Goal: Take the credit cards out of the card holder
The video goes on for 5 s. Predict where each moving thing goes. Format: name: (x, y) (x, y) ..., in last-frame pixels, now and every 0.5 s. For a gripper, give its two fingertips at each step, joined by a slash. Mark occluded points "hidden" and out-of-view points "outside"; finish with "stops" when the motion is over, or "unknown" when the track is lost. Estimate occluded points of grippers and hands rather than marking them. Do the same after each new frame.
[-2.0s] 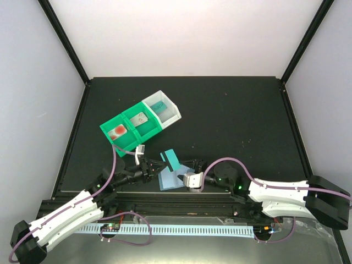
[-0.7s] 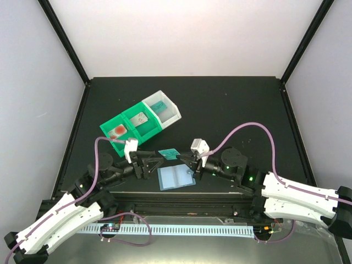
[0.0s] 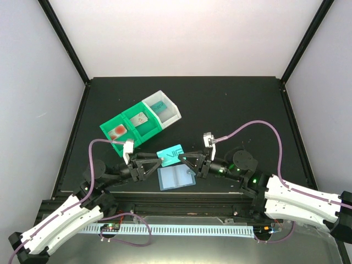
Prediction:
teal VIP card: (171, 155) (173, 150) (173, 151) (169, 150) (165, 143) (162, 128) (158, 112) (161, 104) (158, 107) stops
robot's left gripper: (161, 156)/(162, 161) (162, 158)/(162, 159) (163, 157)/(163, 159) (164, 157)/(164, 157) (158, 152)/(158, 152) (156, 133)/(157, 133) (157, 116)/(157, 116) (160, 105)/(160, 104) (154, 107)/(154, 107) stops
robot's right gripper: (179, 156)/(179, 156) (181, 151)/(181, 151) (181, 152)/(181, 152) (178, 153)/(179, 153) (181, 160)/(189, 155) (183, 166)/(196, 160) (186, 168)/(199, 161) (186, 164)/(199, 156) (186, 162)/(200, 155) (187, 162)/(202, 155) (189, 159)/(205, 153)

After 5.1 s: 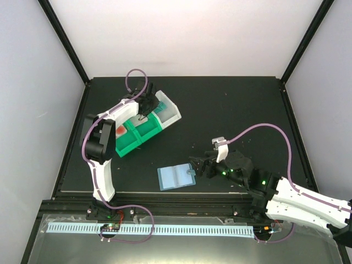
robot's left gripper: (152, 106)/(153, 105) (151, 103)/(151, 103) (148, 105)/(151, 102) (146, 102)/(155, 95) (150, 127)/(161, 122) (159, 162)/(168, 160) (160, 174)/(168, 173) (161, 179)/(168, 178) stops
robot's right gripper: (189, 159)/(205, 153) (189, 157)/(205, 152) (188, 158)/(205, 152) (187, 160)/(204, 154) (189, 170)/(201, 166) (188, 177)/(195, 174) (186, 179)/(193, 178) (185, 178)/(192, 177) (183, 175)/(189, 174) (185, 177)/(192, 176) (181, 177)/(187, 175)

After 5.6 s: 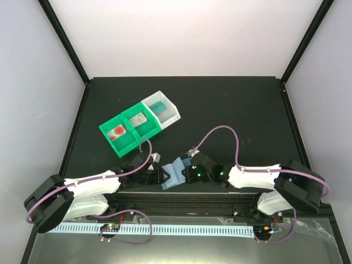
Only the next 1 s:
robot's left gripper: (164, 178)/(170, 177) (160, 171)/(170, 170) (151, 152)/(165, 154)
robot's right gripper: (182, 172)/(183, 172) (187, 166)/(195, 165) (197, 155)/(214, 150)

